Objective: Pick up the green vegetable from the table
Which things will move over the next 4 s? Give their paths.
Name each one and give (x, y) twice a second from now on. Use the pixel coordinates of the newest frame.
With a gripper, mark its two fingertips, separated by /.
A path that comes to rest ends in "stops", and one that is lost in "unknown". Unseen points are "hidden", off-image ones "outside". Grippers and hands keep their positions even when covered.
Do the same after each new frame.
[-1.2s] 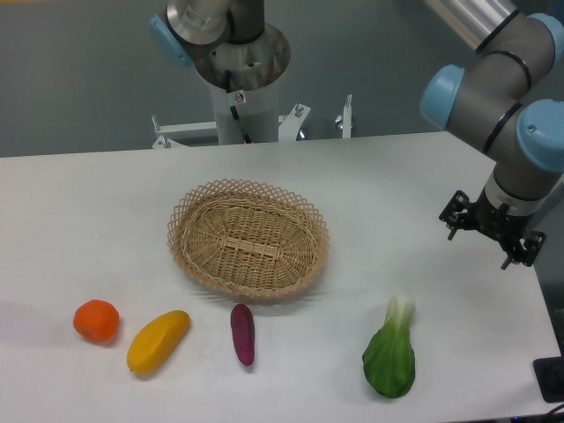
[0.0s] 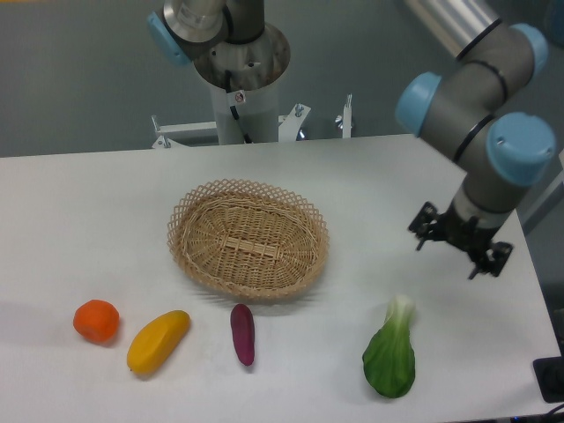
green bok choy: (390, 353) (390, 353) (390, 353) (390, 353) (391, 354) (401, 348) (426, 326) (450, 303) (467, 279)
gripper: (470, 272)/(422, 246) (440, 303)/(395, 276) (428, 319)/(384, 296) (417, 333)/(372, 312) (412, 328)/(388, 318) (405, 327)/(399, 324) (430, 304)/(423, 301) (463, 272)/(455, 269) (484, 248)/(476, 245)

